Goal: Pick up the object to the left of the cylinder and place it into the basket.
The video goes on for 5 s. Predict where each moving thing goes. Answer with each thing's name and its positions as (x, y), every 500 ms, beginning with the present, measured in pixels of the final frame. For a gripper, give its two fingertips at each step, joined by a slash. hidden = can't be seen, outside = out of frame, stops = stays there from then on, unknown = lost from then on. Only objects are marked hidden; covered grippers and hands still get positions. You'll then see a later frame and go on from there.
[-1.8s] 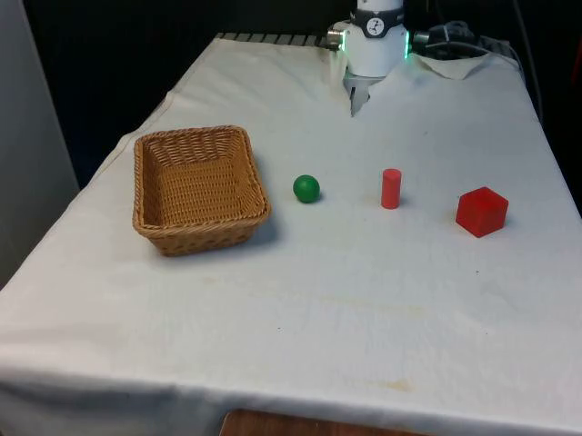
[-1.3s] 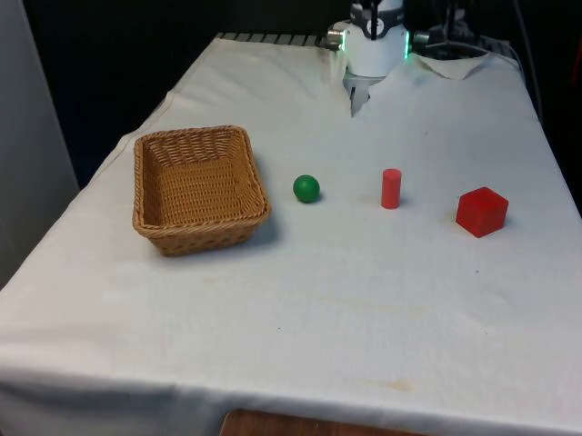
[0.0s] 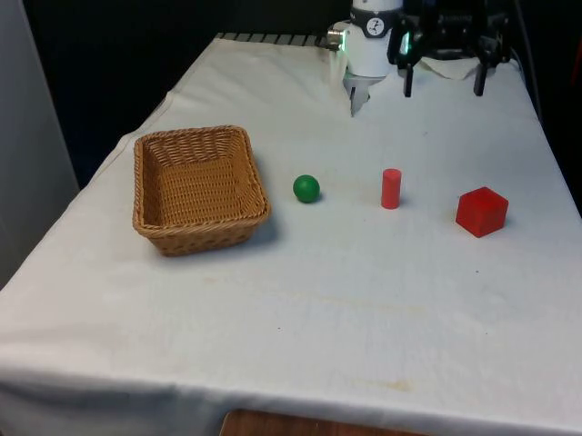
red cube: (482, 212) (482, 212) (482, 212) (482, 212) (482, 212) (482, 212) (482, 212) (479, 212) (472, 213) (471, 194) (467, 172)
black two-finger gripper: (407, 95)/(478, 94) (421, 112)/(489, 108) (434, 132)/(499, 126) (447, 156)/(509, 149) (460, 180)/(518, 172) (467, 200)/(522, 190) (458, 209)/(510, 198) (453, 216)/(498, 201) (457, 216)/(490, 202) (454, 197)/(489, 182) (450, 175)/(486, 160)

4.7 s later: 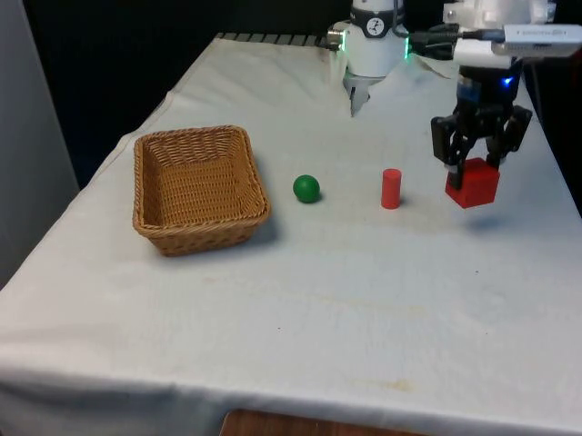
red cube: (473, 183) (464, 164) (435, 160) (405, 149) (379, 134) (345, 125) (309, 122) (271, 128) (234, 137) (216, 149) (202, 162)
black two-finger gripper: (456, 186)/(491, 172) (446, 168)/(483, 153) (416, 163)/(455, 148) (386, 151)/(425, 137) (359, 136)/(400, 122) (324, 126)/(364, 114) (289, 124)/(329, 113) (251, 129)/(290, 121) (214, 138)/(254, 133) (196, 149)/(235, 147) (183, 160)/(221, 162)

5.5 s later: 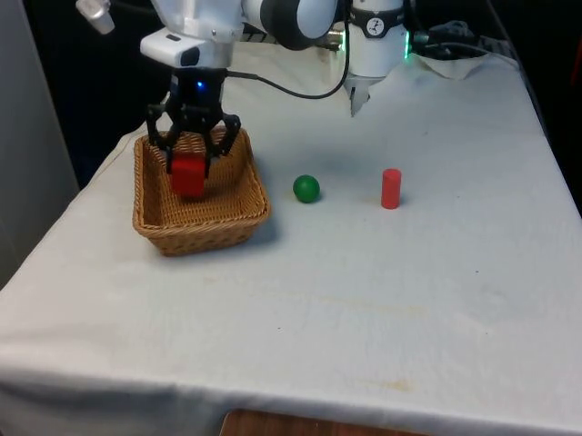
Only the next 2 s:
black two-finger gripper: (169, 172)/(206, 176) (167, 172)/(213, 176) (165, 172)/(220, 176) (163, 167)/(225, 171) (161, 156)/(225, 161)

